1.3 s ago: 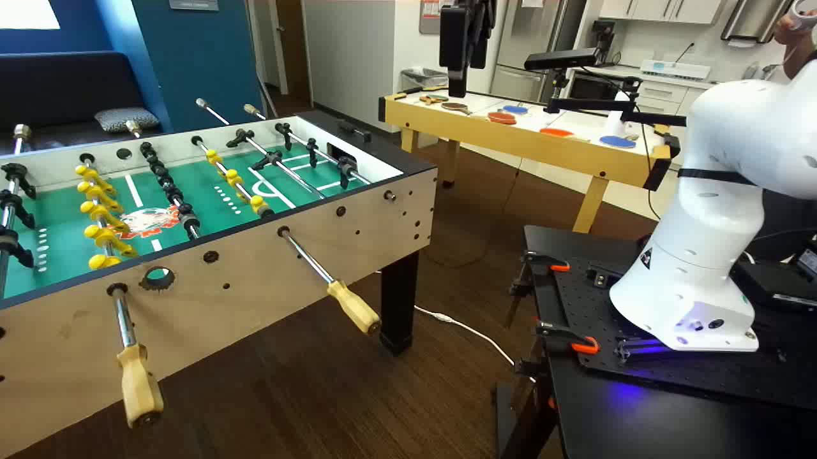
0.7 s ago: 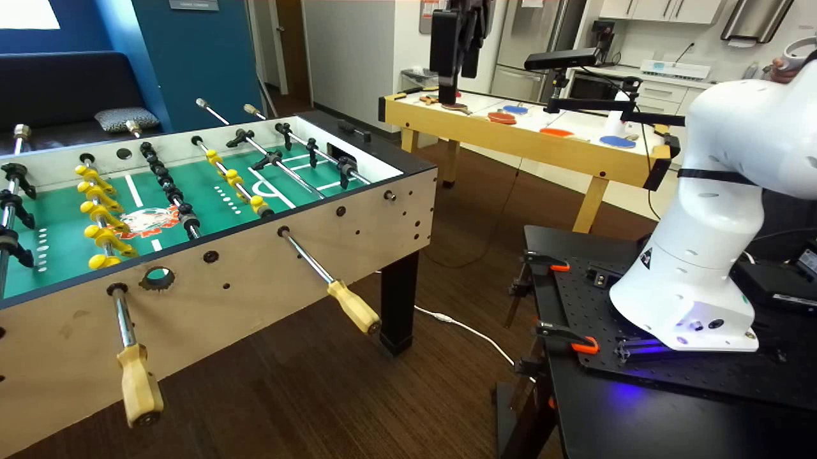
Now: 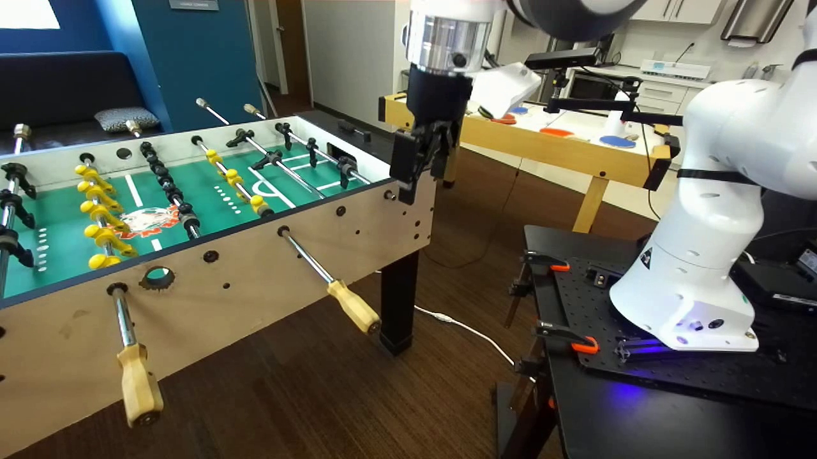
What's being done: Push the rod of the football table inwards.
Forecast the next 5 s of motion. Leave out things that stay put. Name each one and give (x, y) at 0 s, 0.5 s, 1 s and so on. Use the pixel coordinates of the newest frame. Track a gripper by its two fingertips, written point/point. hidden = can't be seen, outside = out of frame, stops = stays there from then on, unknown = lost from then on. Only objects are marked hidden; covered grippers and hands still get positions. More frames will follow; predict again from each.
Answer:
foosball rod with wooden handle: (288, 236) (288, 236) (288, 236) (288, 236) (288, 236) (288, 236) (288, 235) (284, 231) (273, 221) (263, 210) (257, 204)
gripper: (432, 179)/(405, 202) (422, 241)/(390, 263) (424, 252)/(392, 273) (413, 270)/(376, 288) (394, 297)/(352, 312) (387, 310)/(349, 325) (375, 320)/(356, 328) (368, 312)/(350, 319) (346, 289)/(328, 296) (330, 273)/(313, 279) (328, 269)/(308, 276)

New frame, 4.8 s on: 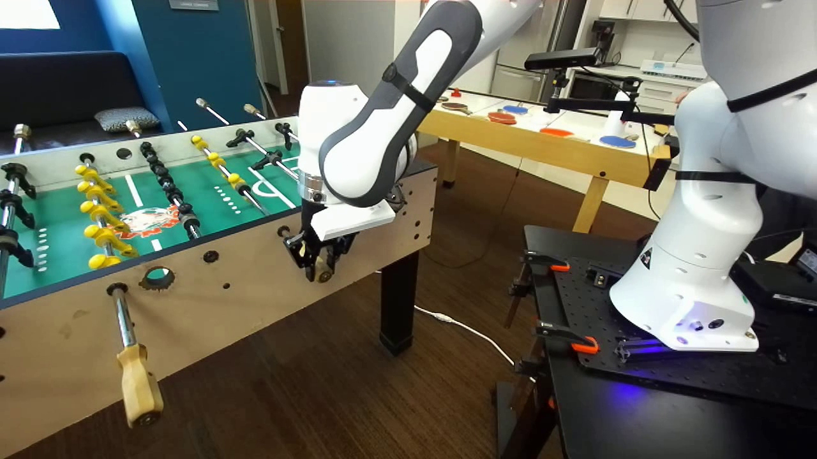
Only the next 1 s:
gripper: (328, 271)/(311, 277) (330, 259)/(296, 269) (347, 202)/(306, 209)

